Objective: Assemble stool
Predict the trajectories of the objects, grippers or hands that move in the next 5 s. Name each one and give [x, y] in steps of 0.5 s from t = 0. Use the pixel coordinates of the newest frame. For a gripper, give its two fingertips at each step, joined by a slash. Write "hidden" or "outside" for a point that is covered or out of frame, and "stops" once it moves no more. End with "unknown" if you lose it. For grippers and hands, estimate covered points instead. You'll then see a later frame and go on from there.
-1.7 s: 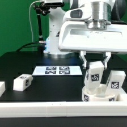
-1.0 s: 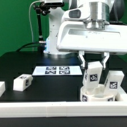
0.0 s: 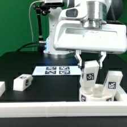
white tagged stool leg: [89, 76] [91, 76] [92, 77] [91, 77] [90, 77] [90, 79] [89, 81] [91, 82] [90, 82] stops
gripper: [84, 67]/[96, 68] [86, 68]/[98, 69] [87, 68]/[99, 69] [86, 69]/[98, 69] [85, 69]/[97, 69] [84, 71]/[96, 72] [85, 73]/[96, 74] [82, 72]/[99, 74] [80, 65]/[104, 66] [80, 65]/[103, 66] [78, 65]/[101, 66]

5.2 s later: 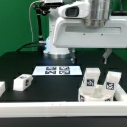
white tagged stool leg: [90, 82] [90, 82] [90, 82] [90, 82] [90, 82] [90, 82] [90, 82] [86, 82] [82, 83] [81, 83] [80, 84]
white tagged stool leg: [111, 85] [111, 85] [111, 85] [111, 85] [111, 85] [111, 85] [111, 85] [107, 86] [103, 87] [102, 88] [102, 88]
round white stool seat: [96, 95] [96, 95] [96, 95] [96, 95] [96, 95] [96, 95] [96, 95] [93, 96] [90, 96] [89, 97] [88, 97]
gripper: [77, 63]/[100, 63] [76, 64]/[98, 63] [75, 66]/[93, 62] [80, 70]/[91, 63] [87, 73]/[89, 65] [86, 77]/[88, 68] [87, 77]/[88, 71] [83, 76]/[87, 72] [75, 76]/[83, 73] [74, 75]/[85, 74] [75, 74]/[87, 75]

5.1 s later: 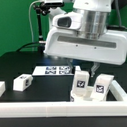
white tagged stool leg: [80, 84] [79, 84] [78, 84] [79, 85] [82, 85] [85, 85] [87, 85] stops
white tagged stool leg: [102, 88] [103, 87] [103, 87] [105, 87] [108, 86] [112, 86] [113, 86] stops
round white stool seat: [88, 97] [88, 97] [89, 97] [90, 97] [93, 97] [96, 97] [98, 97] stops
gripper: [75, 74]/[87, 76] [74, 74]/[86, 77] [76, 74]/[86, 77] [79, 75]/[84, 79] [85, 75]/[86, 79] [91, 76]/[87, 80] [91, 73]/[87, 79] [92, 69]/[89, 76] [87, 68]/[98, 74] [83, 69]/[102, 73] [78, 71]/[104, 71]

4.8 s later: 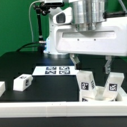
white tagged stool leg: [87, 85] [87, 85] [87, 85] [87, 85] [86, 85] [85, 85] [84, 85] [82, 85] [83, 86] [85, 86] [88, 86]
white tagged stool leg: [113, 86] [113, 86] [113, 86] [113, 86] [112, 86] [110, 86] [108, 86] [105, 86] [106, 86] [107, 85] [109, 86]
round white stool seat: [98, 97] [98, 97] [98, 97] [98, 97] [96, 97] [94, 97] [92, 97] [90, 97] [90, 97] [91, 97] [93, 97]
gripper: [80, 70]/[104, 72] [78, 73]/[104, 71] [77, 75]/[100, 71] [83, 77]/[98, 72] [83, 79]/[94, 73] [84, 78]/[90, 75] [80, 78]/[89, 76] [76, 78]/[89, 77] [76, 77]/[89, 78] [78, 77]/[90, 79] [82, 77]/[91, 80]

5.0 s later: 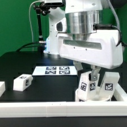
white tagged stool leg: [88, 86] [90, 87] [92, 87] [95, 88] [97, 88] stops
white tagged stool leg: [109, 86] [110, 86] [111, 86] [114, 85] [115, 85] stops
round white stool seat: [93, 97] [95, 97] [95, 97] [98, 97] [99, 97] stops
gripper: [82, 77]/[91, 80] [85, 77]/[91, 80] [90, 77]/[91, 81] [96, 78]/[92, 81] [100, 74]/[94, 82] [99, 71]/[100, 78] [93, 71]/[107, 76] [90, 72]/[112, 74] [87, 74]/[113, 73] [84, 74]/[109, 72] [88, 76]/[107, 72]

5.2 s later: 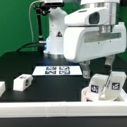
white tagged stool leg: [97, 88] [97, 88] [96, 88] [94, 89] [92, 89] [91, 89] [91, 89] [93, 88] stops
white tagged stool leg: [115, 85] [115, 85] [114, 85] [112, 84] [110, 84] [112, 84] [114, 84] [117, 85] stops
round white stool seat: [99, 97] [99, 97] [98, 97] [96, 96] [95, 96] [96, 96] [99, 96] [101, 97] stops
gripper: [90, 77]/[105, 72] [87, 82]/[98, 76] [89, 81]/[95, 78] [86, 81]/[95, 78] [83, 80]/[95, 79] [82, 80]/[96, 80] [88, 79]/[100, 81] [91, 78]/[102, 81] [83, 75]/[104, 78] [57, 66]/[78, 68] [55, 67]/[77, 69]

